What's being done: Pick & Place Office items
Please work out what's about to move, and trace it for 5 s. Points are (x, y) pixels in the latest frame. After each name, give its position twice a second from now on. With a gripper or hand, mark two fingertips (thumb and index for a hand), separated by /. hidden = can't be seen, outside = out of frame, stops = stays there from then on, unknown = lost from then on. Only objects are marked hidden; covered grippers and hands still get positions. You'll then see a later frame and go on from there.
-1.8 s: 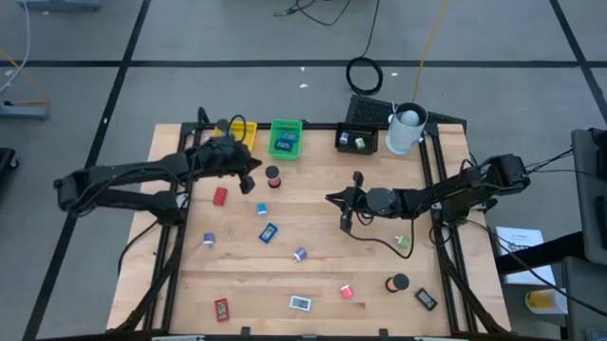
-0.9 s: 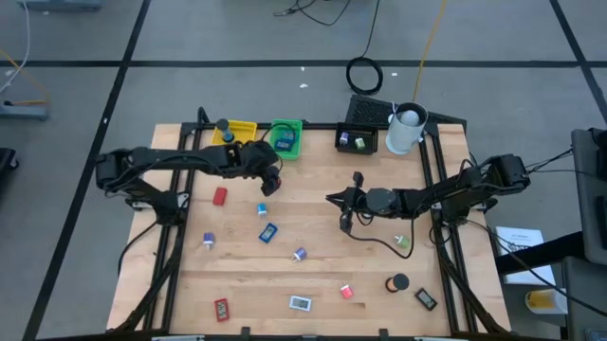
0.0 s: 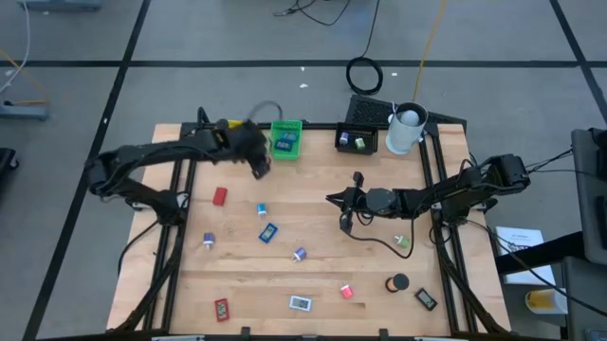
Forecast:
robot's left gripper: (259, 146)/(266, 156) (233, 120)/(243, 125) (232, 123)/(242, 127) (234, 123)/(245, 128) (233, 122)/(247, 129) (240, 113)/(253, 122) (272, 141)/(273, 141) (272, 174)/(272, 175) (270, 188)/(270, 189) stops
robot's right gripper: (326, 197)/(326, 196) (326, 198)/(326, 196) (326, 198)/(326, 196) (326, 198)/(326, 196) (326, 198)/(326, 196) (326, 198)/(326, 196) (326, 196)/(326, 195) (324, 195)/(325, 194) (322, 199)/(322, 198) (319, 218)/(320, 213) (302, 255)/(301, 242)

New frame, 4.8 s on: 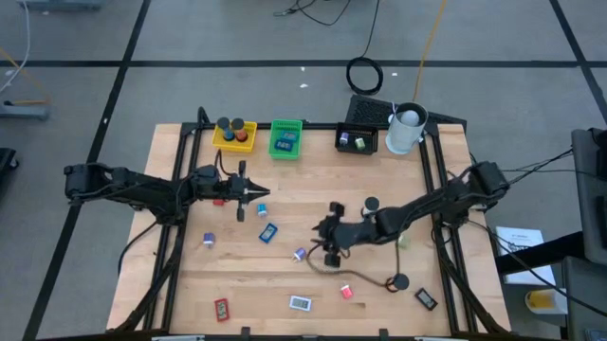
small purple and white block: (300, 255) (300, 255) (300, 255) hidden hidden hidden hidden hidden (354, 137) stops
robot's left gripper: (270, 191)/(270, 193) (270, 191)/(270, 193) (270, 190)/(270, 192) (270, 189)/(270, 192) (270, 190)/(270, 192) (270, 190)/(270, 193) (270, 190)/(270, 193) (271, 189)/(271, 191) (271, 188)/(271, 190) (271, 195)/(271, 195) (267, 205)/(267, 205)
robot's right gripper: (311, 239)/(312, 230) (301, 261)/(298, 244) (299, 258)/(296, 247) (300, 245)/(300, 237) (344, 156)/(349, 150) (351, 133)/(357, 131) (346, 131)/(353, 130) (346, 129)/(357, 126) (335, 151)/(337, 150) (330, 176)/(330, 176) (327, 201)/(327, 200)

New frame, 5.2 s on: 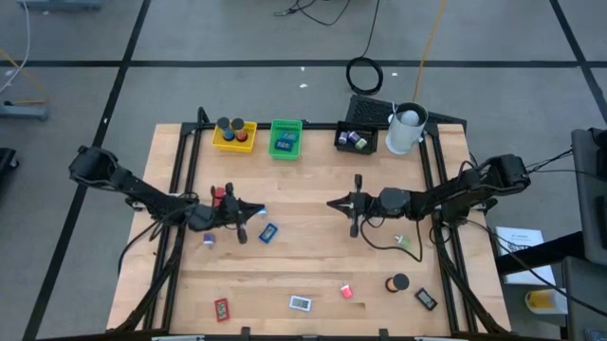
robot's left gripper: (265, 207)/(265, 207) (266, 214)/(266, 214) (255, 235)/(255, 235) (233, 207)/(236, 212) (225, 187)/(232, 196) (219, 181)/(229, 187) (219, 174)/(230, 183) (214, 180)/(227, 188) (215, 187)/(229, 195) (216, 195)/(226, 202) (234, 182)/(240, 187)

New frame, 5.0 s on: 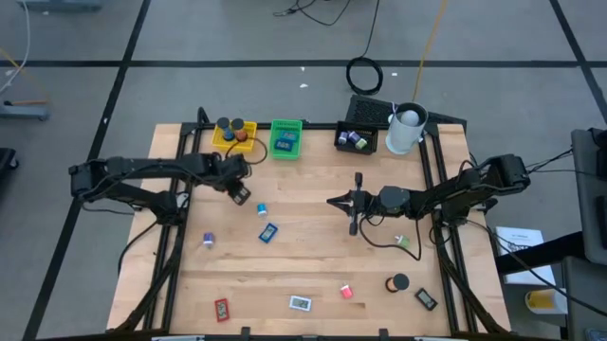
human hand: outside outside (248, 339)/(252, 331) (255, 339)/(258, 326) (259, 339)/(259, 324) (247, 339)/(249, 331) (240, 338)/(243, 326) (233, 336)/(237, 321) outside outside outside
robot's left gripper: (234, 182)/(240, 187) (266, 132)/(272, 139) (284, 136)/(286, 145) (287, 143)/(286, 152) (287, 143)/(286, 155) (281, 135)/(281, 146) (263, 136)/(263, 137) (270, 135)/(270, 136) (266, 137)/(267, 137) (286, 163)/(286, 163) (291, 154)/(291, 154)

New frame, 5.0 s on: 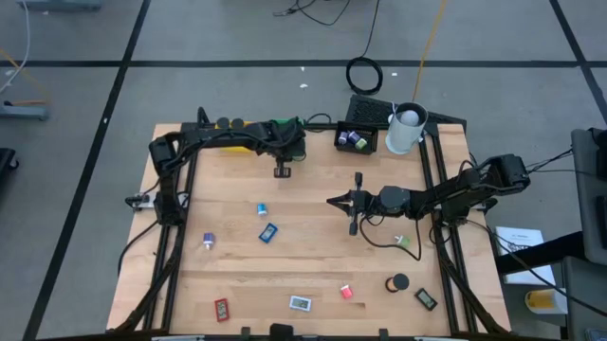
white thread spool: hidden hidden hidden hidden hidden (370, 207) (370, 207) (370, 207) (370, 207) (362, 204) (328, 190)
robot's left gripper: (291, 154)/(291, 154) (293, 150)/(293, 150) (288, 157)/(288, 158) (273, 176)/(273, 177) (272, 177)/(272, 178) (272, 177)/(272, 178) (272, 177)/(272, 178) (272, 177)/(272, 178) (272, 177)/(272, 178) (271, 177)/(271, 178) (262, 168)/(262, 169)
robot's right gripper: (327, 200)/(327, 200) (327, 200)/(327, 200) (327, 201)/(327, 200) (327, 200)/(327, 200) (328, 196)/(328, 196) (331, 191)/(331, 191) (365, 194)/(368, 191) (373, 205)/(385, 193) (366, 209)/(378, 195) (362, 208)/(368, 200) (326, 187)/(331, 179)

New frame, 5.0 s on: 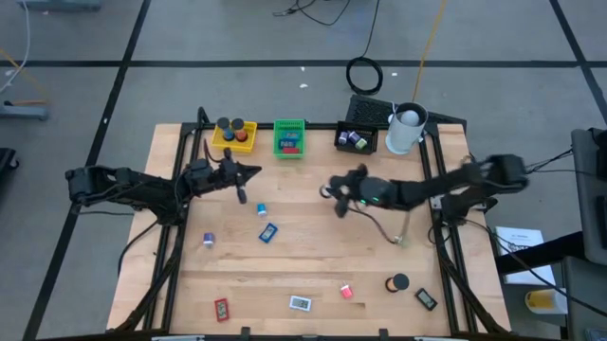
white thread spool: (328, 190) (290, 180) stops
robot's left gripper: (262, 168)/(262, 169) (259, 166)/(260, 167) (259, 166)/(260, 167) (259, 166)/(260, 167) (259, 166)/(260, 167) (259, 166)/(260, 167) (261, 167)/(262, 168) (277, 174)/(278, 179) (288, 167)/(296, 186) (289, 165)/(299, 185) (291, 167)/(296, 177)
robot's right gripper: (326, 187)/(331, 179) (285, 178)/(290, 170) (283, 178)/(287, 169) (286, 181)/(290, 172) (286, 181)/(290, 172) (285, 182)/(291, 171) (299, 179)/(303, 166) (329, 186)/(329, 186) stops

